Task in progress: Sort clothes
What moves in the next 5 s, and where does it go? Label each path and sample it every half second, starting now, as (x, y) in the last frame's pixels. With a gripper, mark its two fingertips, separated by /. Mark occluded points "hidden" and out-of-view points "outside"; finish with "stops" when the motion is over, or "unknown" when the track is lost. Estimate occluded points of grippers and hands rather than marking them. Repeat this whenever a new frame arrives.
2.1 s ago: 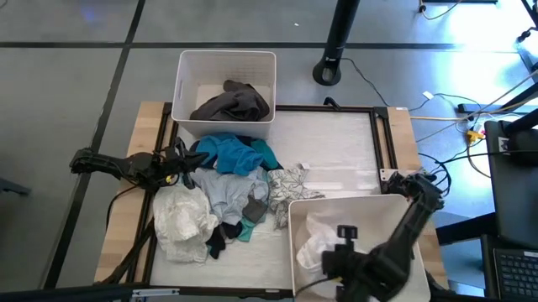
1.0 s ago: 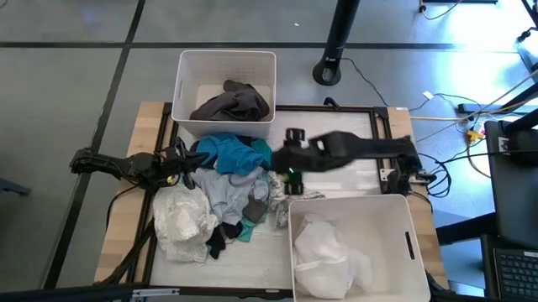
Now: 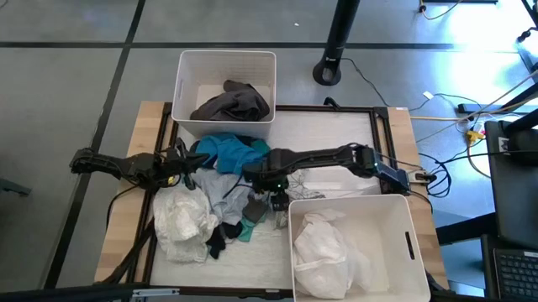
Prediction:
gray patterned cloth: (288, 190) (288, 190) (289, 184) (282, 174) (279, 161) (294, 165) (324, 206) (330, 232) (341, 233) stops
robot's left gripper: (209, 155)/(209, 155) (210, 155)/(210, 156) (210, 156)/(210, 156) (210, 156)/(210, 156) (210, 156)/(210, 156) (210, 156)/(210, 156) (210, 156)/(210, 156) (210, 155)/(210, 156) (209, 155)/(209, 155) (201, 142)/(203, 154) (218, 164)/(218, 178)
robot's right gripper: (280, 199)/(279, 187) (282, 199)/(279, 187) (278, 191)/(277, 190) (279, 163)/(279, 162) (285, 147)/(285, 145) (308, 148)/(308, 145) (335, 196)/(335, 193) (348, 234)/(349, 231) (370, 231)/(371, 225) (363, 234)/(364, 224) (342, 233)/(342, 223)

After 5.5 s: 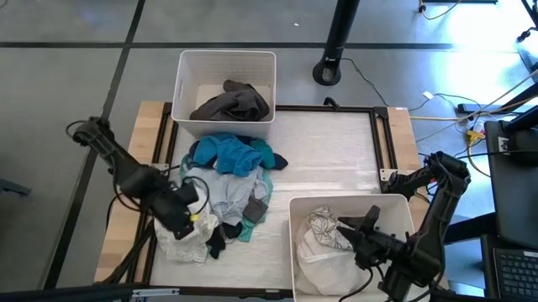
large crumpled white garment: (183, 222) (183, 222) (184, 222) (186, 222) (190, 220) (194, 219) (197, 217) (198, 216) (198, 216) (203, 218) (214, 203)
robot's left gripper: (189, 211)/(193, 223) (182, 210)/(191, 219) (193, 218)/(199, 228) (199, 223)/(200, 226) (201, 223)/(202, 226) (206, 220)/(206, 223) (213, 211)/(213, 214) (222, 211)/(222, 214) (224, 208)/(223, 216) (207, 201)/(205, 213) (200, 175)/(201, 187)
robot's right gripper: (336, 227)/(338, 219) (336, 228)/(337, 220) (334, 231)/(335, 223) (335, 231)/(335, 224) (332, 228)/(334, 221) (279, 212)/(274, 197) (233, 215)/(226, 197) (216, 222)/(210, 203) (212, 214)/(210, 209) (214, 208)/(213, 204) (230, 188)/(229, 182)

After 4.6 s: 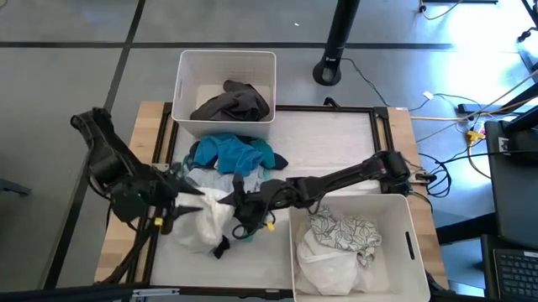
large crumpled white garment: (204, 218) (217, 200) (278, 186) (333, 186) (346, 197) (330, 212) (325, 211) (327, 221) (328, 225) (329, 226) (333, 235)
robot's left gripper: (204, 194)/(203, 207) (200, 175)/(201, 187) (201, 176)/(202, 188) (204, 180)/(205, 192) stops
robot's right gripper: (216, 206)/(214, 202) (236, 182)/(235, 176) (305, 166)/(306, 158) (368, 175)/(368, 165) (387, 191)/(387, 182) (357, 224)/(357, 217) (342, 234)/(342, 225) (354, 250)/(353, 229) (316, 218)/(318, 197) (309, 231)/(307, 214) (314, 242)/(310, 225)

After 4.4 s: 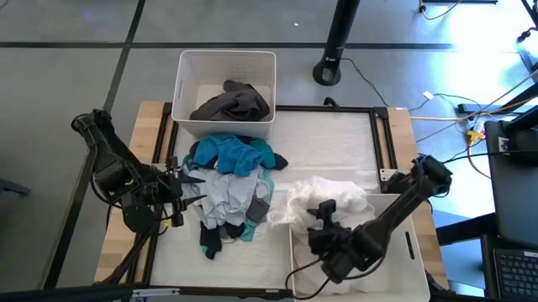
large crumpled white garment: (328, 225) (332, 233) (335, 239) (335, 240) (337, 243) (337, 243) (337, 243) (333, 248) (328, 251) stops
bright blue garment: (229, 154) (229, 154) (229, 154) (229, 154) (229, 154) (229, 154) (229, 154) (229, 153) (231, 151) (236, 144) (220, 104)
robot's left gripper: (206, 182)/(207, 194) (206, 182)/(207, 194) (206, 182)/(207, 194) (206, 183)/(208, 195) (207, 188)/(209, 199) (214, 184)/(218, 193) (230, 157)/(235, 165) (236, 152)/(241, 160) (241, 153)/(241, 153) (239, 139)/(239, 139) (213, 89)/(213, 89)
robot's right gripper: (308, 228)/(308, 210) (313, 240)/(309, 223) (323, 245)/(317, 227) (312, 240)/(306, 220) (280, 201)/(278, 182) (253, 182)/(249, 164) (258, 178)/(251, 163) (282, 182)/(275, 167) (285, 178)/(284, 160) (285, 173)/(285, 156) (285, 173)/(285, 156)

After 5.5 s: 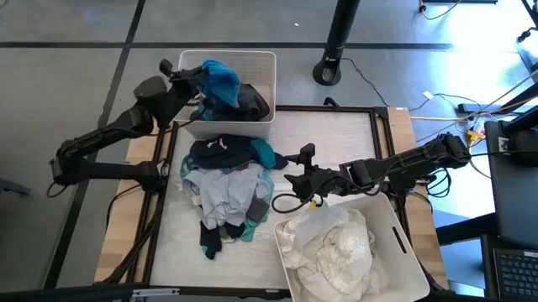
large crumpled white garment: (328, 252) (328, 252) (328, 252) (328, 250) (327, 244) (326, 238) stops
solid white plastic bin: (351, 257) (351, 257) (351, 257) (350, 255) (349, 248) (347, 240) (346, 236) stops
dark navy garment: (229, 152) (229, 152) (229, 152) (229, 152) (229, 152) (229, 152) (229, 152) (229, 152) (229, 152) (232, 150) (230, 129)
robot's left gripper: (205, 65)/(206, 66) (204, 67)/(209, 70) (215, 100)/(220, 109) (224, 123)/(225, 133) (224, 124)/(225, 133) (222, 142)/(223, 151) (221, 151)/(224, 160) (226, 152)/(229, 160) (229, 159)/(231, 164) (240, 142)/(240, 142) (217, 92)/(217, 93)
robot's right gripper: (285, 173)/(285, 156) (285, 174)/(285, 156) (316, 203)/(309, 183) (324, 205)/(318, 187) (341, 186)/(338, 169) (317, 194)/(316, 174) (300, 188)/(305, 170) (307, 181)/(314, 163) stops

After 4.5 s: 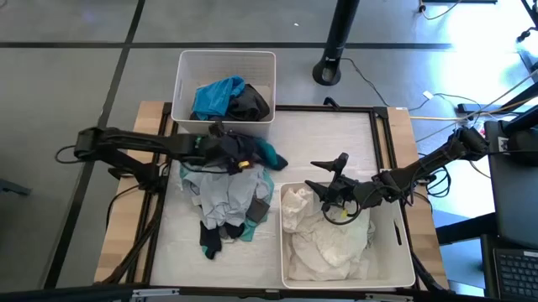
dark navy garment: (232, 150) (230, 129) (228, 108) (225, 87) (225, 82) stops
light gray-blue shirt: (229, 194) (229, 194) (229, 194) (229, 194) (229, 194) (229, 194) (229, 194) (229, 194) (229, 194) (233, 191) (243, 182)
dark teal sock: (266, 152) (271, 157) (275, 162) (280, 168) stops
robot's left gripper: (240, 142)/(240, 142) (217, 92)/(217, 93) (192, 56)/(193, 56) (209, 74)/(212, 77) (197, 69)/(208, 76) (224, 110)/(228, 121) (240, 154)/(240, 166) (236, 176)/(237, 187) (233, 177)/(234, 187) (239, 180)/(239, 181) (243, 165)/(244, 166)

